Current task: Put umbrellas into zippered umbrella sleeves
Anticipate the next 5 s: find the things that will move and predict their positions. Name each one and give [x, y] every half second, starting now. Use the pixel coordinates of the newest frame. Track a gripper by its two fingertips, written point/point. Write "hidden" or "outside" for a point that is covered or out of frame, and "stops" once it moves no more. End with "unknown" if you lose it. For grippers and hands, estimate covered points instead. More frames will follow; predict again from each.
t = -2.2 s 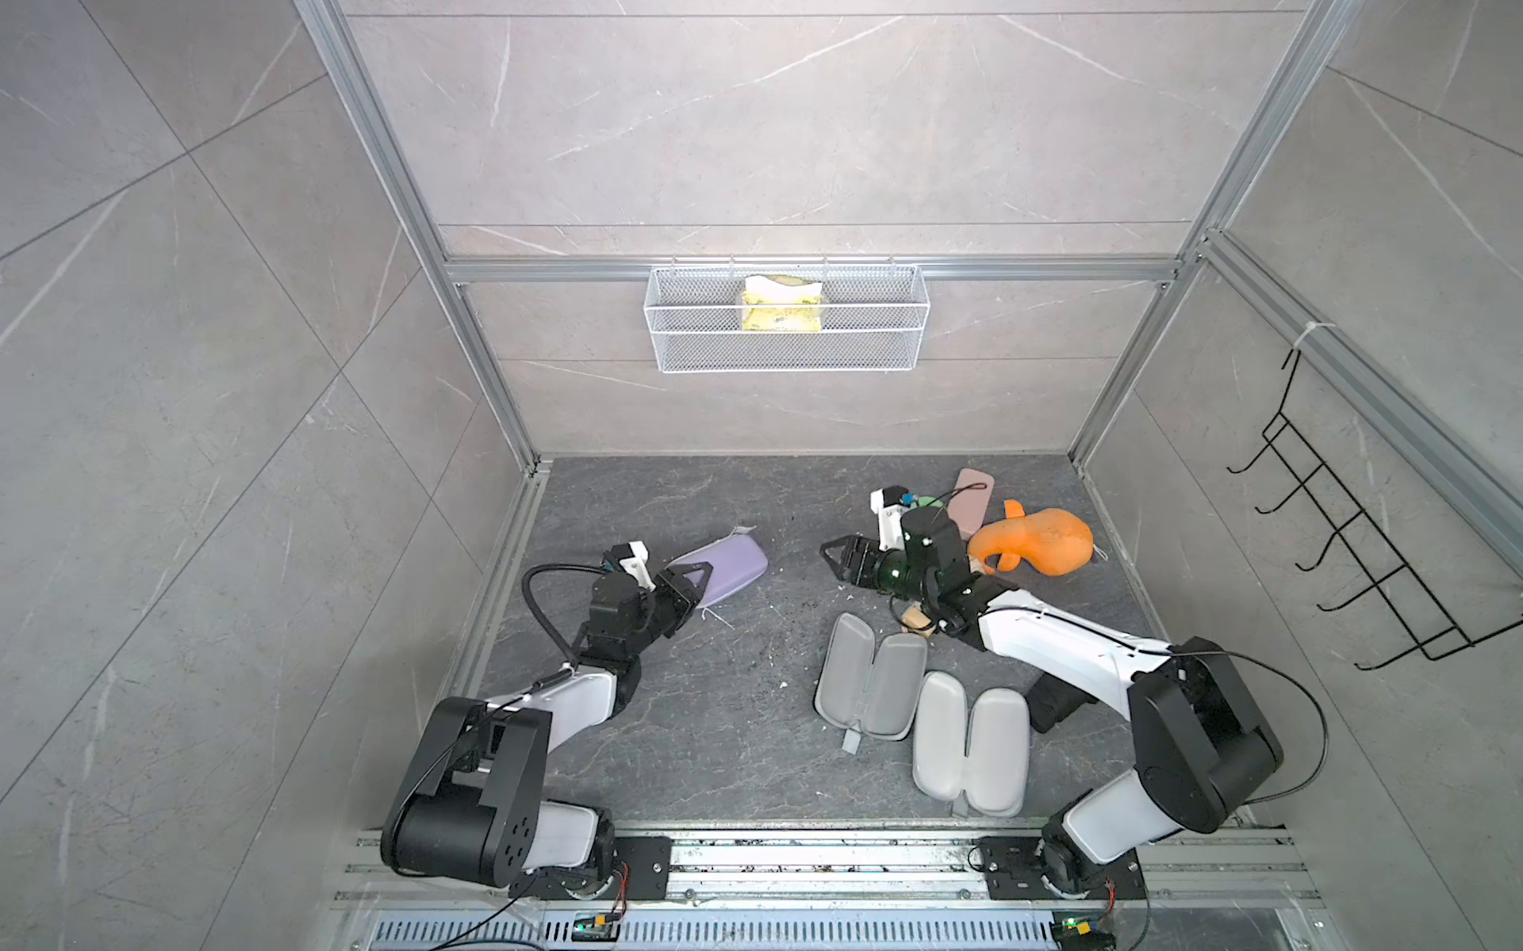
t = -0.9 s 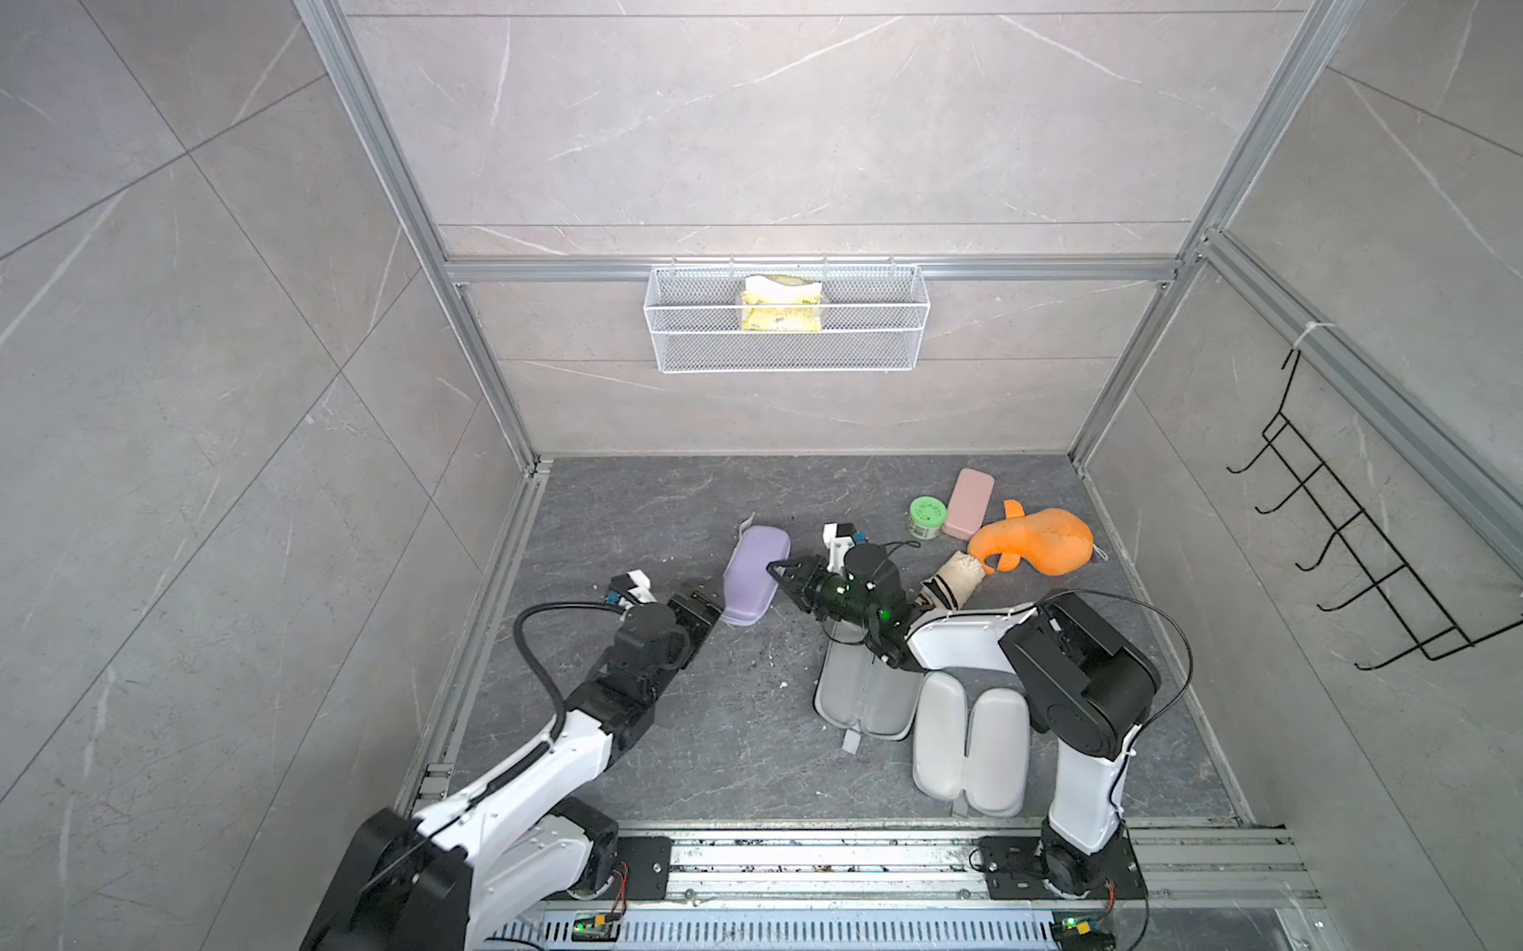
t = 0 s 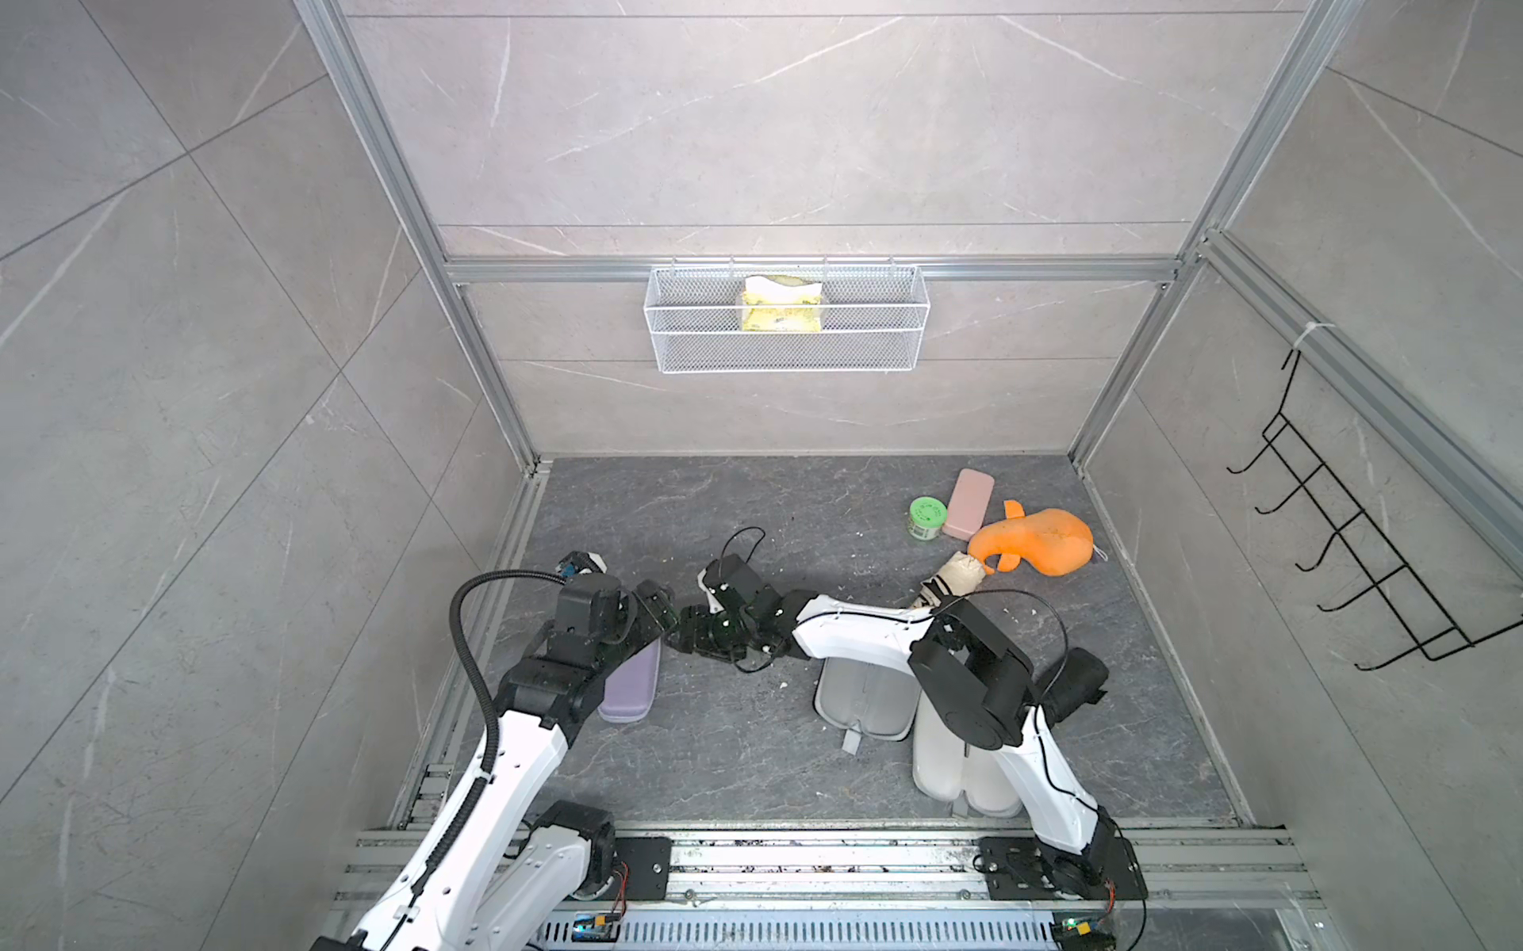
grey zippered sleeve: [871, 678] [871, 678] [871, 678] [871, 678] [871, 678] [862, 653] [861, 629] [869, 616] [877, 602] stops
beige zippered sleeve with pale lining: [971, 742] [971, 742] [971, 742] [971, 742] [971, 742] [971, 742] [971, 742] [971, 742] [971, 742] [923, 716] [844, 674]
beige and black striped umbrella: [942, 594] [942, 594] [942, 594] [942, 594] [944, 594] [953, 581] [962, 569] [971, 563] [979, 556] [930, 557] [843, 562]
robot's left gripper: [631, 621]/[670, 592] [727, 607]/[771, 600] [800, 616]/[838, 614] [824, 632]/[850, 630] [831, 637]/[848, 635] [817, 634]/[821, 633] [833, 574]/[850, 569] [865, 632]/[901, 633] [913, 691]/[937, 695] [900, 685]/[902, 685] [784, 633]/[785, 633]
robot's right gripper: [665, 639]/[693, 646] [884, 564]/[930, 577] [941, 571]/[986, 600] [935, 569]/[976, 597] [938, 572]/[963, 589] [949, 555]/[971, 568] [974, 514]/[997, 526] [982, 516]/[1005, 527] [985, 515]/[1009, 526] [980, 515]/[1002, 526] [842, 530]/[865, 533]

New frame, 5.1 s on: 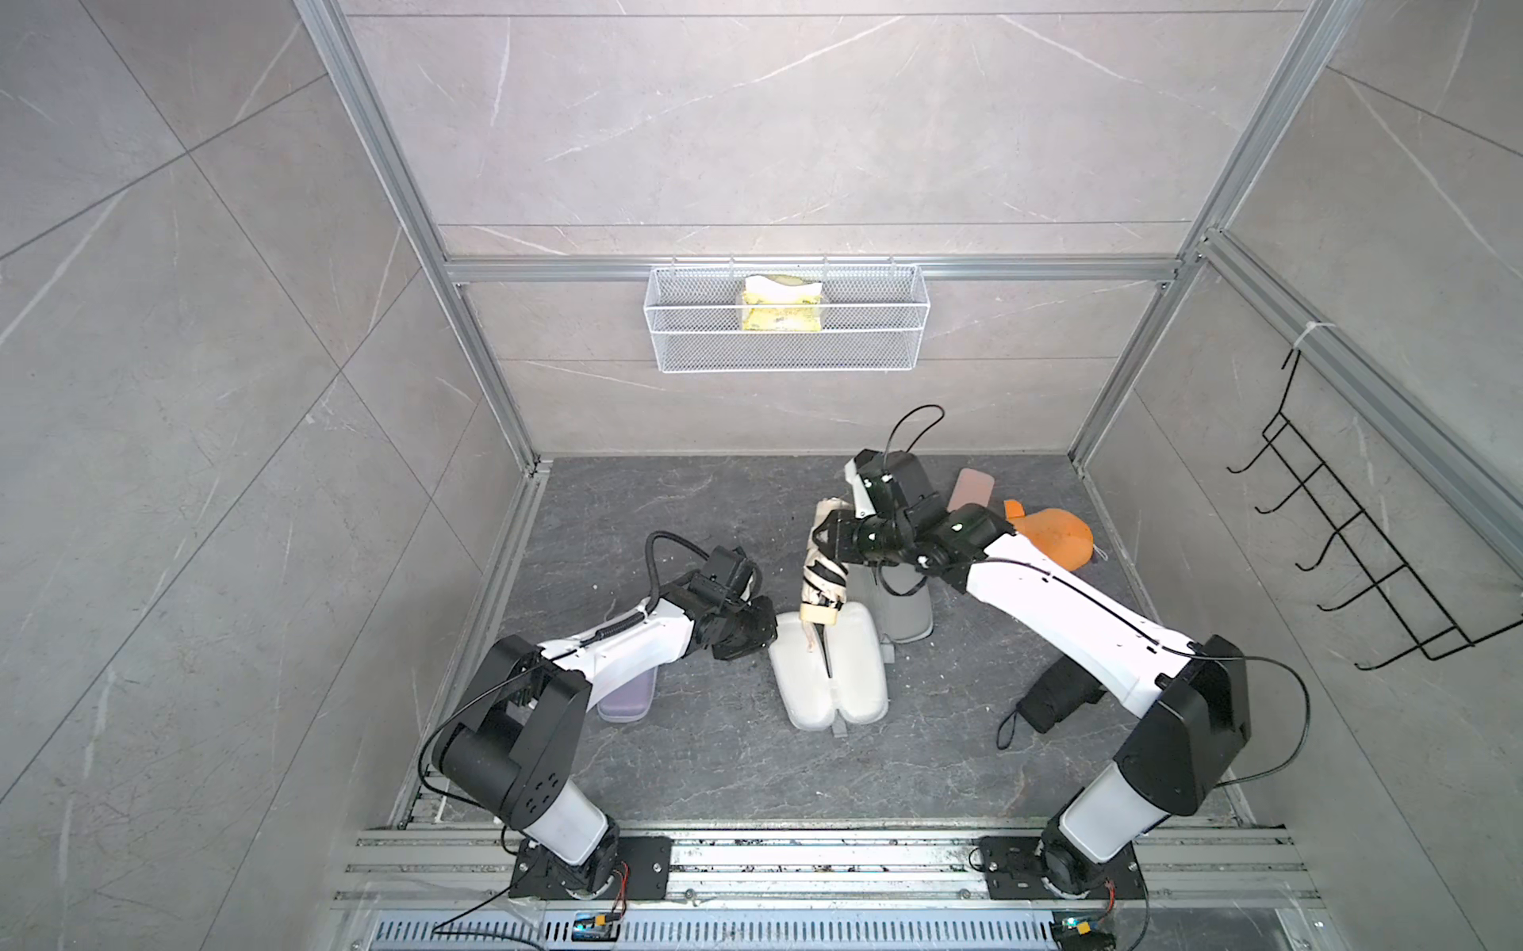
beige zippered sleeve with pale lining: [828, 666] [809, 656] [804, 659] [800, 668] stops
beige and black striped umbrella: [826, 563] [785, 623] [785, 661] [781, 678] stops
robot's left gripper: [773, 639]/[775, 638] [754, 637]/[756, 636] [750, 640]/[752, 639] [749, 650]/[751, 649] [735, 645]/[749, 636] [723, 658]/[741, 644] [720, 664]/[743, 645] [721, 660]/[742, 642] [720, 664]/[741, 646] [719, 660]/[743, 641] [732, 684]/[754, 665]
robot's right gripper: [817, 536]/[839, 538] [767, 601]/[791, 595] [767, 631]/[790, 624] [759, 654]/[781, 648] [752, 650]/[790, 642] [765, 645]/[789, 641] [763, 655]/[789, 651] [762, 616]/[787, 611] [759, 639]/[779, 633] [770, 606]/[808, 598] [824, 660]/[860, 660]

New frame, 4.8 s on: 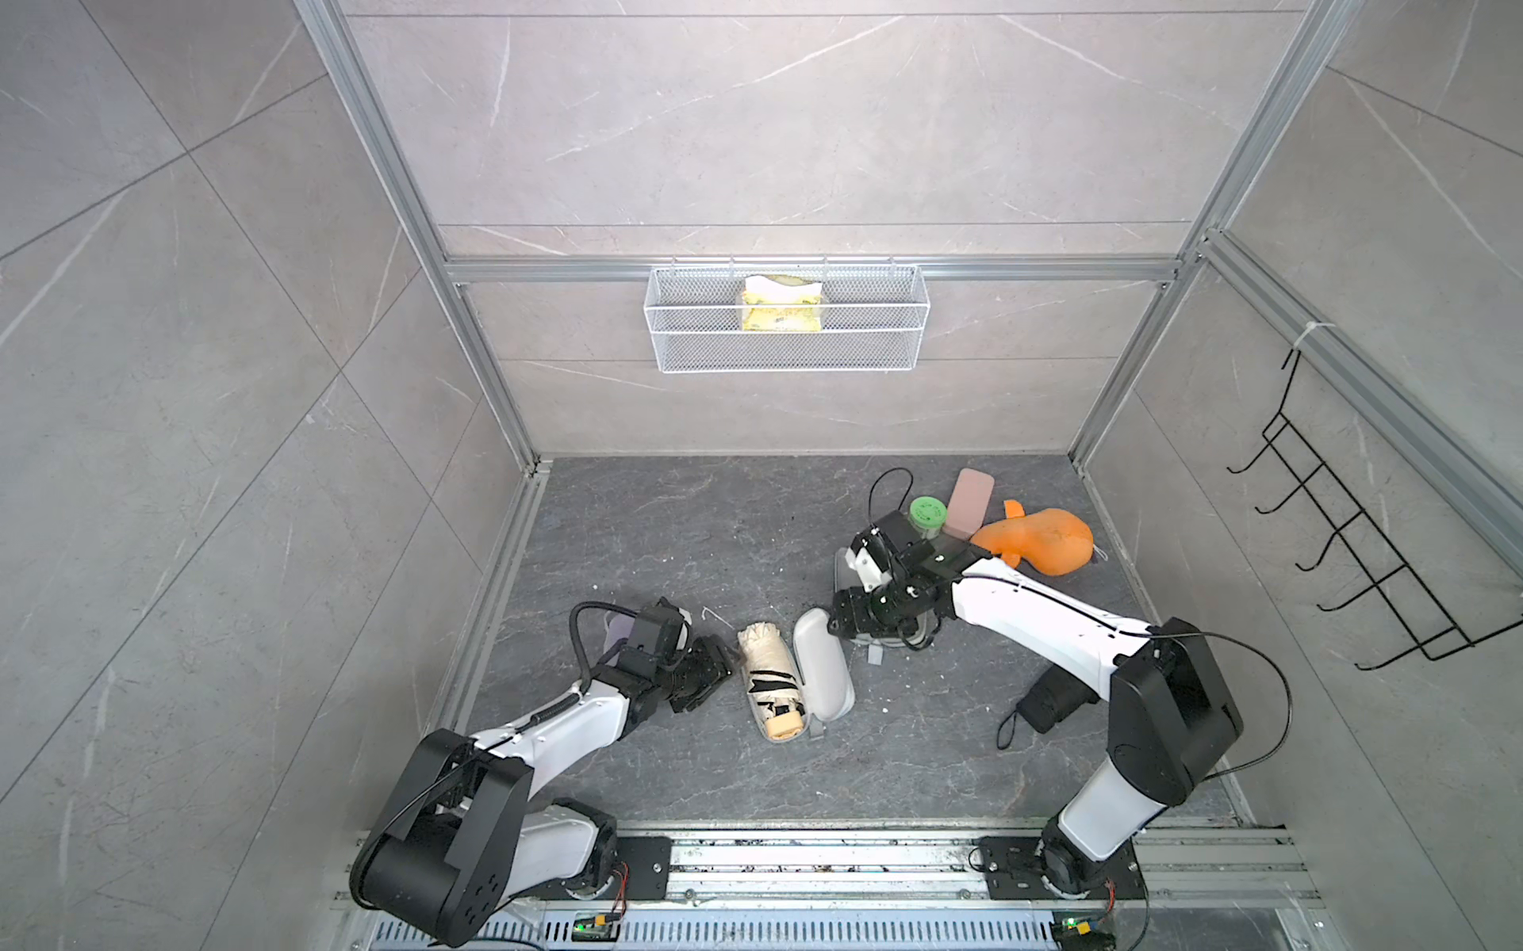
beige zippered sleeve with pale lining: [797, 673] [792, 670] [787, 669] [781, 668] [777, 672] [776, 673] [783, 661] [791, 646] [781, 625] [766, 625] [740, 592]
robot's left gripper: [721, 681]/[745, 660] [744, 671]/[759, 658] [746, 666]/[761, 652] [737, 675]/[762, 649] [751, 674]/[771, 658] [753, 677]/[763, 668] [766, 675]/[771, 668] [757, 686]/[773, 661] [749, 648]/[773, 621] [764, 618]/[779, 600] [745, 578]/[752, 571]
robot's right gripper: [829, 629]/[867, 628] [799, 653]/[830, 656] [771, 670]/[797, 668] [769, 673]/[791, 671] [789, 659]/[811, 661] [802, 686]/[830, 694] [777, 691]/[796, 700] [789, 679]/[798, 685] [776, 654]/[783, 658] [762, 654]/[771, 659] [802, 631]/[814, 624]

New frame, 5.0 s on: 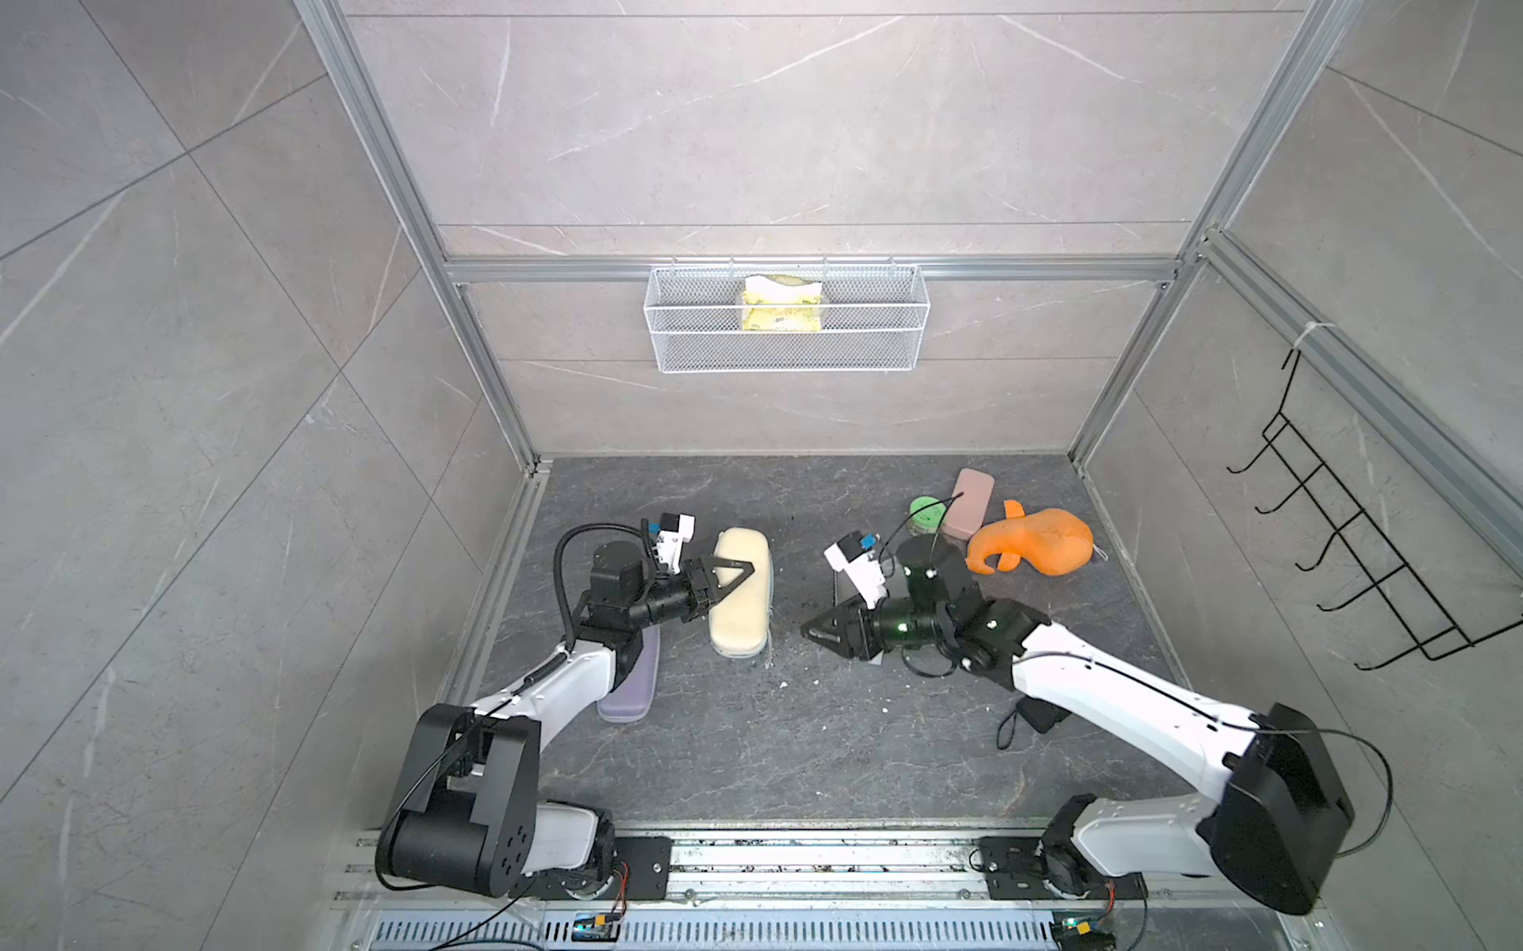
beige zippered sleeve with pale lining: [740, 592] [745, 590] [746, 592] [745, 595] [745, 599] [752, 602] [761, 621] [760, 605] [759, 589] [757, 575] [761, 542]
robot's left gripper: [745, 578]/[752, 571] [752, 572]/[758, 567] [754, 576]/[760, 570] [754, 580]/[760, 573] [753, 584]/[760, 578] [761, 587]/[770, 583] [770, 605]/[779, 601] [772, 583]/[781, 582] [776, 578]/[784, 578] [740, 555]/[758, 545] [694, 589]/[708, 557]
robot's right gripper: [802, 631]/[814, 624] [783, 637]/[798, 618] [766, 630]/[778, 613] [770, 619]/[774, 613] [780, 590]/[781, 589] [785, 549]/[788, 544] [848, 512]/[863, 504] [794, 569]/[818, 564] [780, 561]/[790, 562] [782, 539]/[785, 541] [791, 512]/[795, 516]

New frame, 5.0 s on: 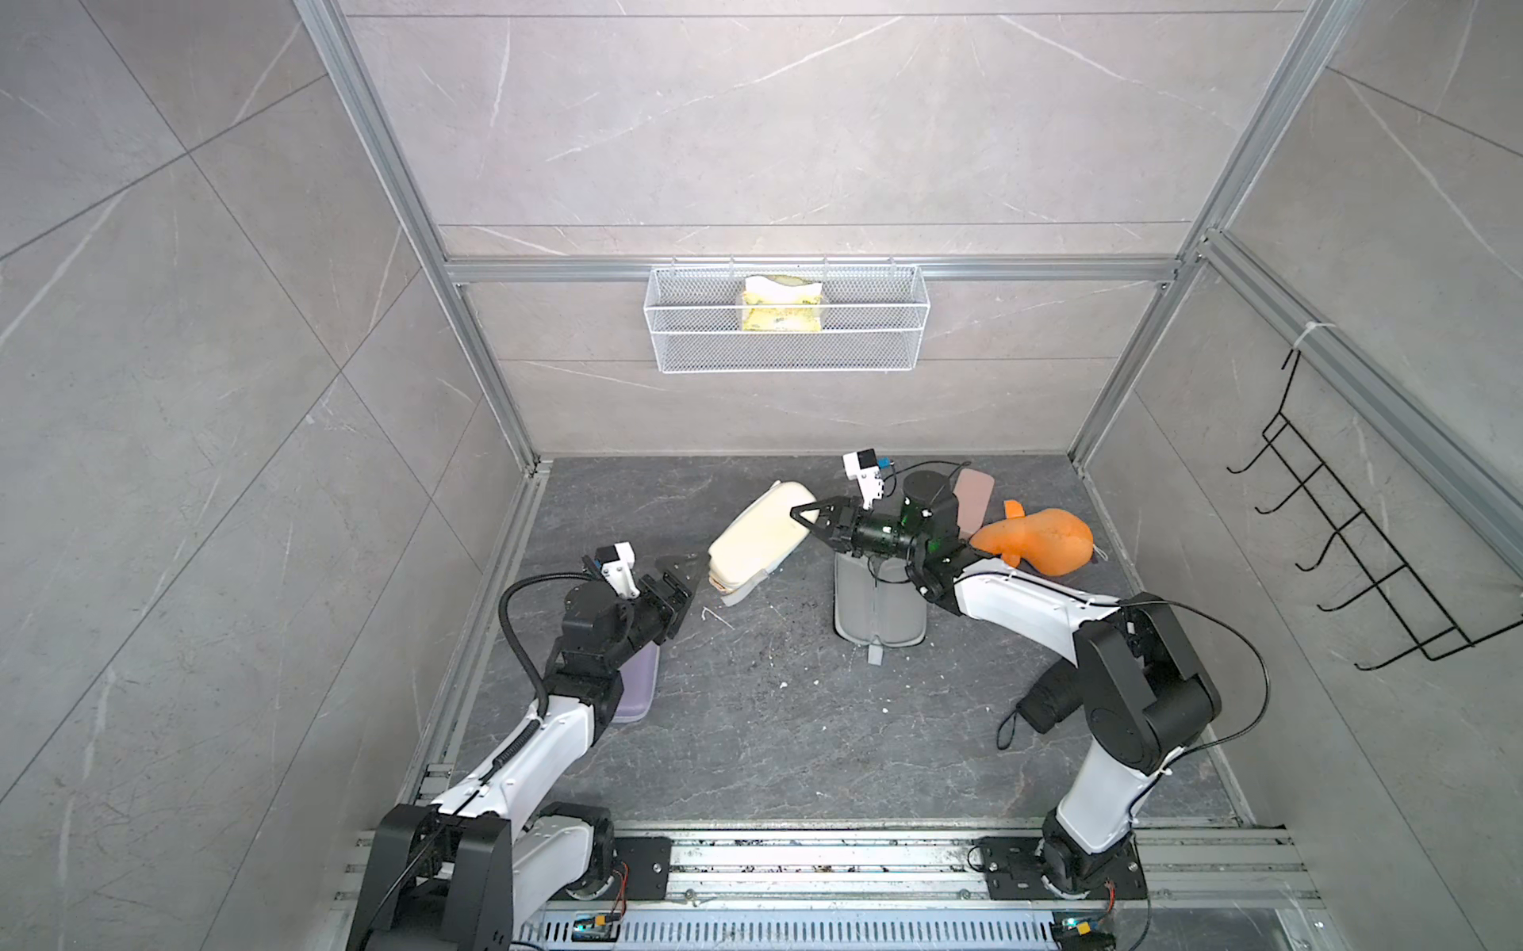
beige zippered sleeve with pale lining: [761, 542] [750, 542] [750, 532] [743, 543] [758, 558] [761, 564] [756, 570] [749, 573] [744, 573] [738, 573] [733, 566]
robot's left gripper: [694, 590]/[708, 557] [726, 565]/[737, 537] [735, 541]/[739, 530] [724, 543]/[728, 532] [739, 556]/[744, 548] [742, 561]/[748, 557] [737, 567]/[744, 565] [733, 568]/[740, 567] [729, 568]/[737, 568] [717, 567]/[728, 570] [714, 556]/[725, 560]
robot's right gripper: [791, 512]/[795, 516] [780, 516]/[783, 521] [780, 509]/[788, 525] [831, 529]/[847, 528] [814, 570]/[829, 547] [818, 586]/[826, 565] [818, 587]/[827, 563] [811, 594]/[815, 576] [813, 586]/[814, 584] [815, 593]/[826, 566] [783, 605]/[797, 579]

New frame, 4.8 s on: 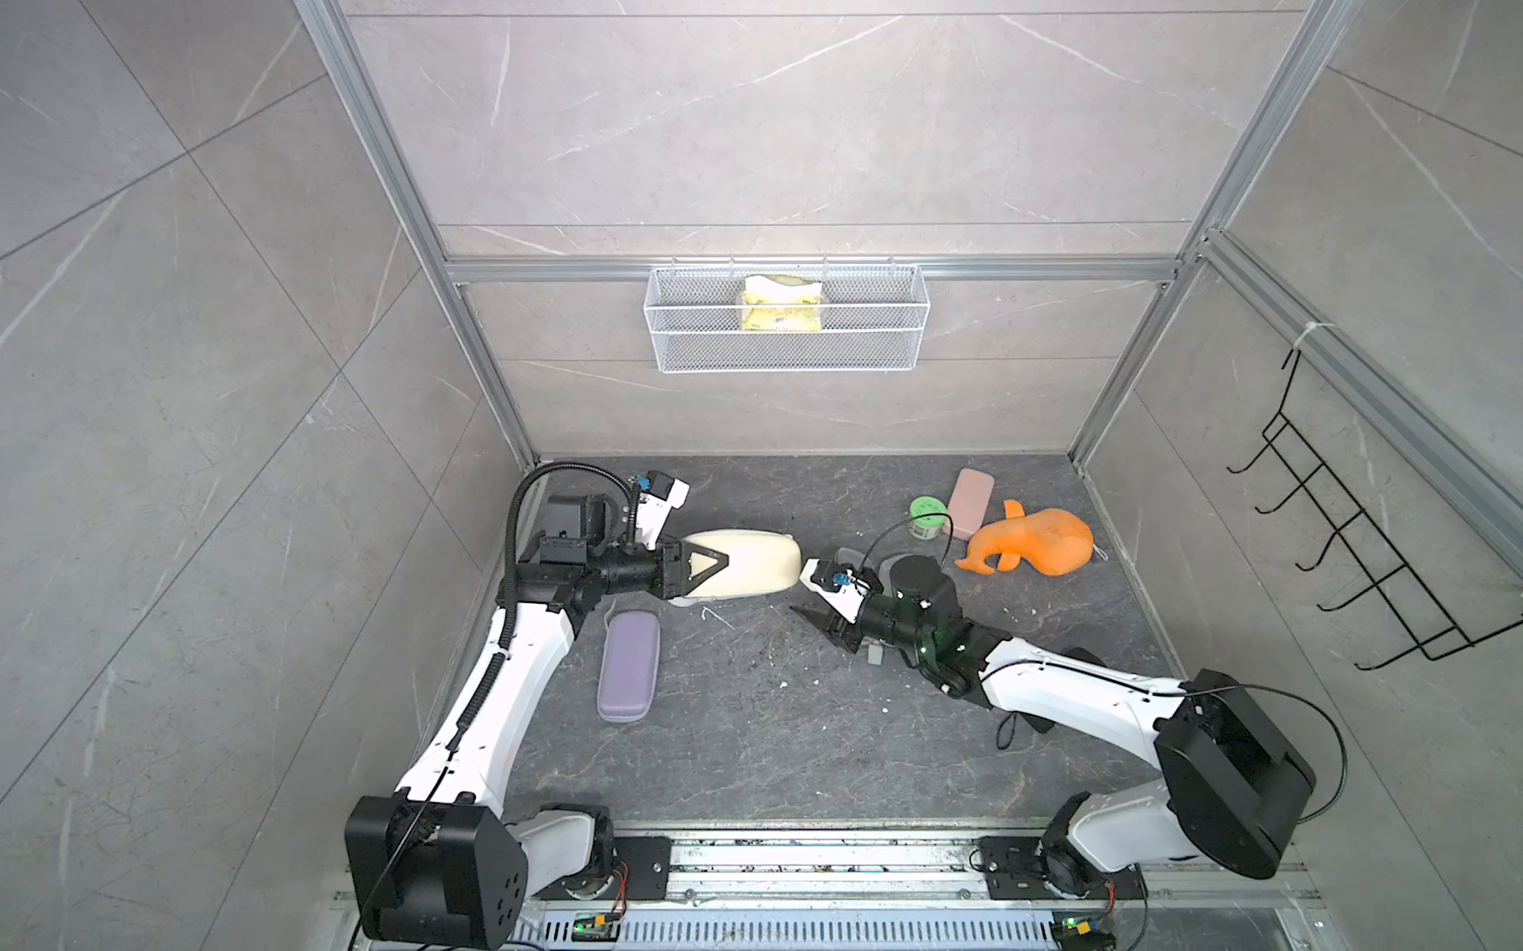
robot's left gripper: [714, 557]/[725, 561] [714, 557]/[726, 561] [713, 555]/[725, 559] [714, 556]/[725, 559] [722, 550]/[733, 553] [721, 564]/[733, 562] [723, 568]/[735, 566] [721, 570]/[733, 568] [725, 562]/[736, 561] [744, 561]/[752, 559] [718, 529]/[736, 521]
robot's right gripper: [792, 607]/[808, 575] [780, 601]/[790, 583] [786, 583]/[788, 580] [798, 563]/[799, 561] [802, 557]/[803, 555] [786, 602]/[787, 600] [813, 580]/[814, 578] [813, 564]/[833, 537] [823, 547]/[847, 538] [793, 565]/[804, 563] [790, 545]/[793, 548]

